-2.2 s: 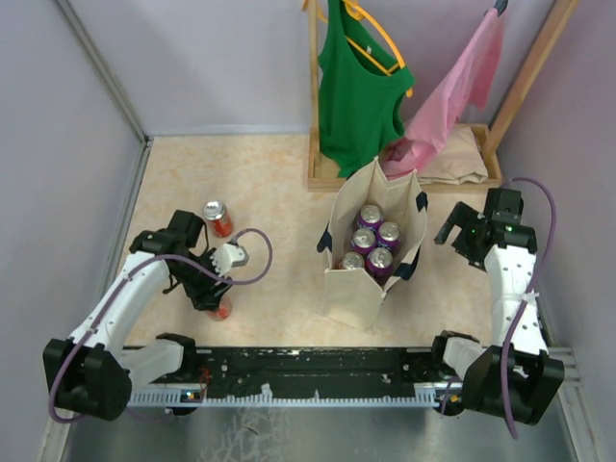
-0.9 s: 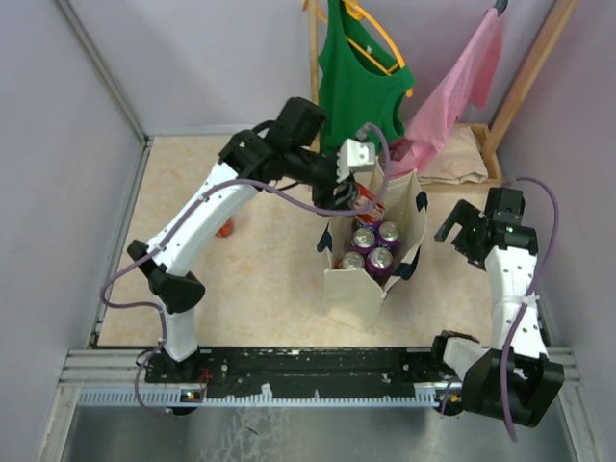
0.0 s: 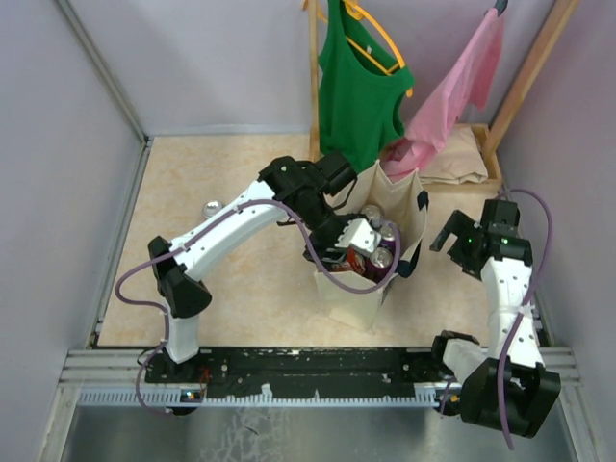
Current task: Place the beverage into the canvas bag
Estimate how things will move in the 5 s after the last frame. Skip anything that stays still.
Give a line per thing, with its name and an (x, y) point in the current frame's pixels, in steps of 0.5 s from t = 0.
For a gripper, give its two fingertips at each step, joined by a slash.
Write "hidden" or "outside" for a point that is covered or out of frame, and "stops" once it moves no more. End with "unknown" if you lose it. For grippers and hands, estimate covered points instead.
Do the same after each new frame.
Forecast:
robot's left gripper: (347, 249)/(334, 271) (351, 254)/(335, 276) (356, 261)/(340, 281) (355, 264)/(338, 284) (358, 259)/(342, 279) (350, 257)/(335, 278) (343, 251)/(327, 272) (339, 253)/(320, 272) (346, 256)/(326, 274) (358, 229)/(341, 251) (314, 138)/(318, 169)

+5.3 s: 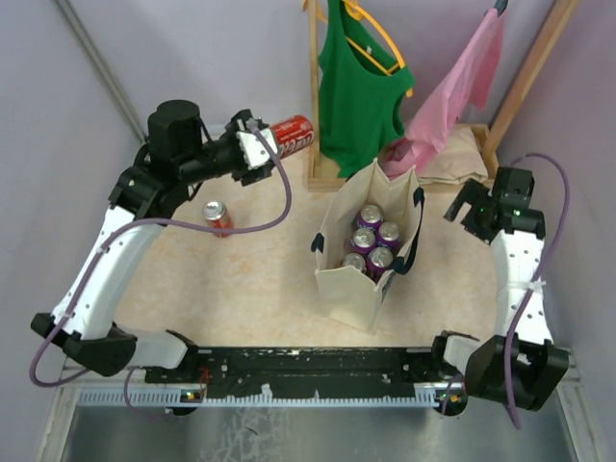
red cola can: (291, 137) (277, 197) (267, 250) (274, 253) (274, 252) (274, 251) (274, 251) (274, 251) (274, 251) (276, 251) (273, 236)
robot's left gripper: (270, 130)/(281, 161) (262, 225)/(266, 246) (259, 243)/(267, 261) (267, 242)/(275, 261) (272, 233)/(282, 258) (220, 148)/(250, 170) (183, 190)/(215, 194) (170, 200)/(199, 192) (171, 202)/(199, 192) (174, 199)/(201, 189) (176, 198)/(202, 188)
robot's right gripper: (450, 217)/(483, 236) (474, 131)/(512, 148) (412, 105)/(454, 111) (422, 116)/(466, 122) (421, 119)/(464, 126) (388, 62)/(431, 65) (245, 217)/(273, 193) (257, 245)/(284, 225) (262, 254)/(285, 237) (266, 256)/(288, 240) (269, 251)/(287, 239)

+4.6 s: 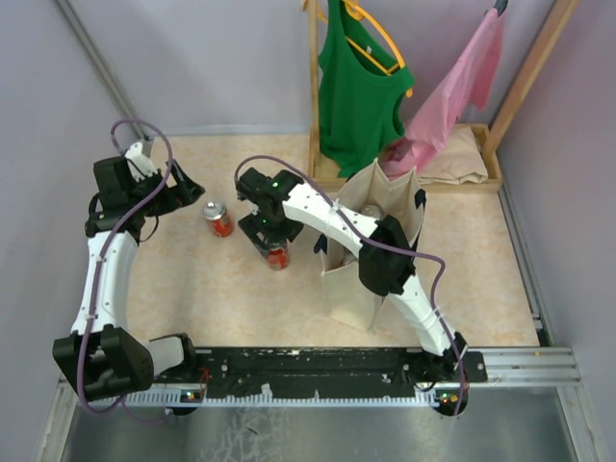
red cola can: (276, 251) (271, 230) (304, 237) (338, 243) (342, 260) (342, 275) (342, 283) (346, 287) (345, 289) hidden hidden
robot's left gripper: (175, 199)/(202, 189) (177, 198)/(203, 188) (188, 188)/(213, 182) (245, 160)/(269, 168) (269, 164)/(290, 172) (276, 163)/(297, 172) (279, 163)/(299, 173) (280, 169)/(301, 179) stops
robot's right gripper: (267, 258)/(289, 242) (264, 235)/(283, 223) (333, 145)/(361, 144) (355, 225)/(382, 223) (330, 271)/(356, 266) (326, 282)/(352, 277) (327, 289)/(353, 284) (332, 294)/(358, 289) (332, 298)/(357, 291) (333, 300)/(357, 293) (334, 303)/(357, 297)

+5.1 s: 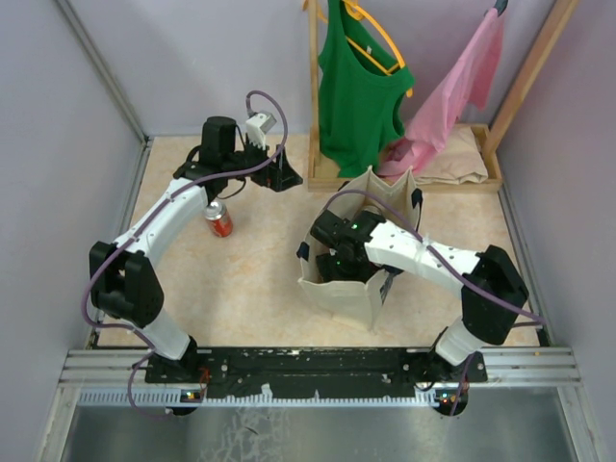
red cola can: (218, 218) (218, 218) (218, 218) (218, 218) (218, 218) (218, 218) (218, 218) (219, 219) (233, 220) (237, 196) (239, 170)
robot's left gripper: (281, 169)/(302, 180) (282, 170)/(302, 180) (283, 170)/(303, 181) (284, 170)/(304, 181) (285, 170)/(305, 182) (232, 165)/(256, 171) (198, 198)/(226, 207) (204, 214)/(227, 222) (218, 215)/(236, 221) (221, 207)/(234, 202) (227, 177)/(231, 170)
robot's right gripper: (334, 303)/(357, 297) (336, 303)/(359, 297) (336, 303)/(359, 296) (331, 286)/(364, 275) (325, 266)/(360, 255) (351, 202)/(393, 199) (343, 195)/(384, 191) (342, 195)/(382, 192) (332, 189)/(371, 185) (275, 171)/(306, 172) (256, 155)/(278, 165)

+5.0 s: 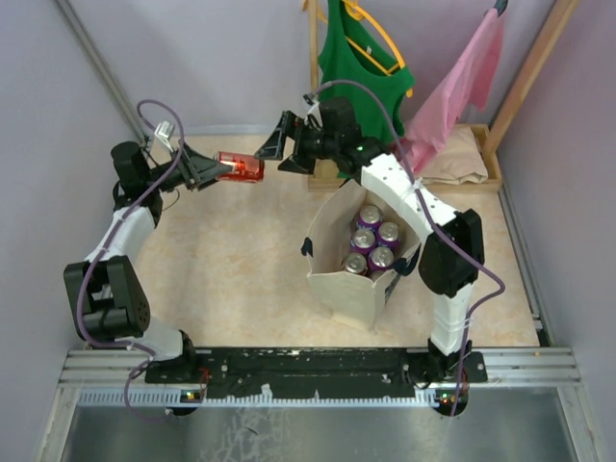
red cola can: (240, 167) (239, 159) (240, 160) (240, 155) (241, 153) (242, 152) (242, 151) (242, 156) stops
robot's left gripper: (227, 173)/(230, 166) (227, 164)/(226, 158) (229, 162)/(228, 157) (229, 155)/(228, 149) (231, 155)/(231, 148) (231, 153)/(231, 147) (230, 152)/(230, 145) (231, 160)/(231, 152) (233, 169)/(233, 161) (233, 163)/(230, 157) (233, 163)/(230, 158)
robot's right gripper: (255, 157)/(277, 167) (252, 148)/(268, 161) (249, 145)/(260, 160) (249, 148)/(260, 164) (247, 150)/(255, 166) (247, 148)/(253, 165) (244, 153)/(250, 168) (244, 155)/(252, 167) (245, 159)/(255, 169) (248, 149)/(253, 160) (247, 149)/(251, 160)

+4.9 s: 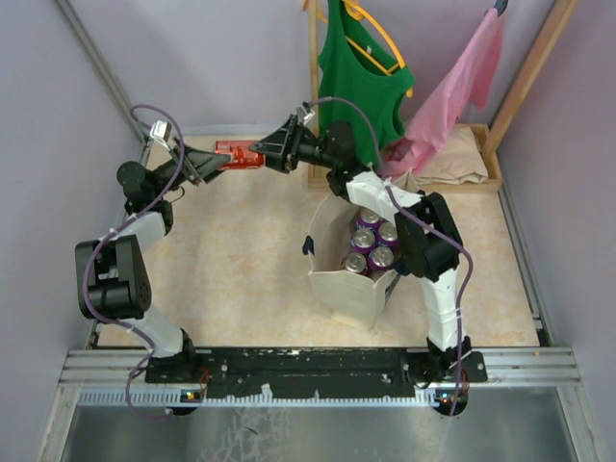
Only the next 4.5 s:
red cola can: (240, 155) (252, 166) (250, 168) (248, 168) (247, 168) (247, 170) (258, 183) (273, 203) (286, 223) (286, 245)
robot's left gripper: (233, 163)/(230, 157) (244, 170)/(241, 165) (242, 171)/(240, 166) (239, 169)/(236, 164) (237, 168)/(234, 163) (238, 173)/(234, 165) (232, 176)/(237, 169) (222, 179)/(235, 173) stops
robot's right gripper: (247, 150)/(252, 161) (238, 159)/(242, 169) (243, 165)/(248, 176) (245, 166)/(251, 176) (247, 166)/(251, 175) (246, 169)/(254, 177) (258, 178)/(272, 185) (269, 173)/(290, 173) (279, 222)/(300, 216) (279, 247)/(298, 237)

